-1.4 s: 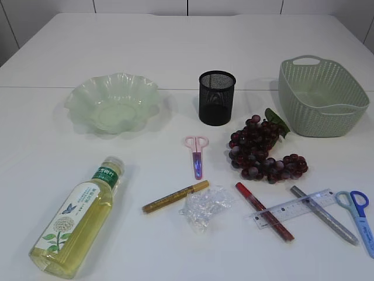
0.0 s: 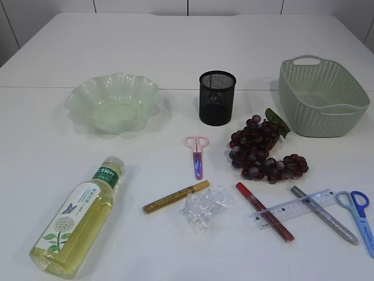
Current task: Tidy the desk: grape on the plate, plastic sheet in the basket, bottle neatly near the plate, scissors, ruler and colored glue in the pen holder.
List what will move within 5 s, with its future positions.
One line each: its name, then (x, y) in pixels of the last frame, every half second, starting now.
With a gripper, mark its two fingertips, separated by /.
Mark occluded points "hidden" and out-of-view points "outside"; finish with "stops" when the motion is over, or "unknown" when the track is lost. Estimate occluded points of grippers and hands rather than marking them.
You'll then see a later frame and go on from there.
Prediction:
robot's left gripper: outside outside outside (19, 39)/(50, 33) (158, 50)/(191, 47) (206, 91)/(240, 94) (216, 131)/(247, 135) (232, 123)/(262, 123) (230, 138)/(259, 140) (231, 144)/(259, 145) (226, 146)/(247, 149)

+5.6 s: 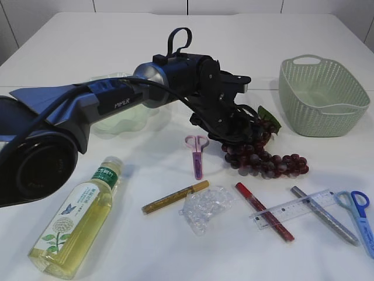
bunch of dark red grapes: (260, 146) (265, 134) (266, 132) (265, 125) (266, 110) (263, 82) (247, 52) (207, 42) (152, 41) (115, 46) (118, 65)
robot's left gripper: (234, 146)/(241, 147) (244, 122)/(250, 123) (242, 124)/(248, 125) (244, 114)/(250, 115) (246, 97)/(253, 98) (245, 70)/(252, 71) (229, 28)/(237, 30) (172, 20)/(180, 21) (102, 16)/(111, 16) (94, 32)/(102, 32) (99, 52)/(107, 52)

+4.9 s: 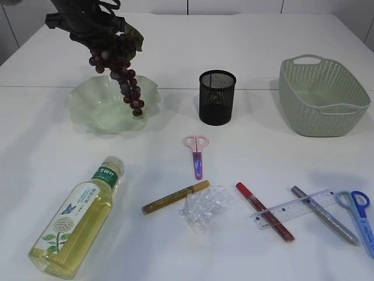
bunch of dark red grapes: (119, 63) (114, 71) (109, 79) (111, 89) (112, 97) (106, 105) (104, 107) stops
robot's left gripper: (98, 47)/(106, 48) (90, 57)/(97, 57) (89, 73)/(97, 73) (92, 83)/(100, 83) (94, 84)/(106, 83) (89, 84)/(109, 82) (82, 65)/(102, 62) (72, 26)/(93, 22) (44, 16)/(68, 14) outside/(12, 7) outside
robot's right gripper: outside outside outside outside outside outside outside outside (320, 185)/(355, 197) (296, 168)/(322, 174) (242, 203)/(269, 193)

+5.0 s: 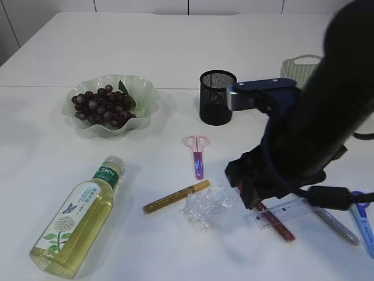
crumpled clear plastic sheet: (206, 208) (206, 208) (206, 208) (206, 208) (203, 211) (202, 213) (203, 217) (208, 224) (203, 180) (229, 95) (301, 40)
robot's right gripper: (246, 203)/(273, 194) (215, 199)/(241, 191) (196, 192)/(230, 182) (183, 205)/(217, 199) (175, 212)/(209, 206) (177, 218)/(210, 212) (189, 219)/(207, 214) (203, 222)/(207, 220) (201, 202)/(206, 201) (214, 79)/(218, 79) (324, 26)/(328, 26)

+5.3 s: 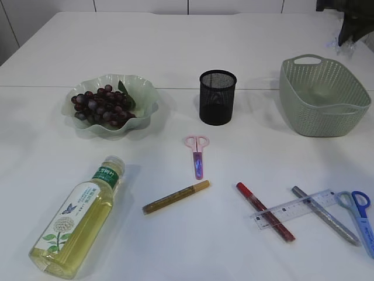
crumpled clear plastic sheet: (343, 43) (332, 69) hidden hidden hidden hidden hidden hidden hidden hidden hidden
robot's left gripper: outside outside outside outside outside outside outside/(31, 111) (46, 168)/(80, 177) (69, 181)/(100, 190) (77, 197)/(107, 205) (79, 200)/(109, 208)
robot's right gripper: (342, 42)/(346, 42) (333, 67)/(337, 67) (326, 67)/(349, 70) (332, 81)/(356, 83) (326, 62)/(348, 65) (346, 81)/(370, 87) outside outside stops

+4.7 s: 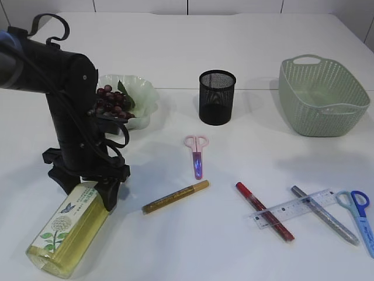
bottle of yellow tea: (76, 219) (76, 219) (76, 219) (76, 219) (69, 210) (63, 200) (43, 164) (19, 119) (45, 93) (62, 92) (73, 103)
robot's left gripper: (79, 200)/(109, 208) (79, 200)/(109, 208) (80, 199)/(110, 207) (83, 207)/(111, 214) (83, 206)/(107, 212) (74, 190)/(99, 196) (41, 147)/(70, 151) (13, 94)/(42, 97) (41, 69)/(67, 74) (60, 72)/(84, 75) (69, 86)/(92, 88)

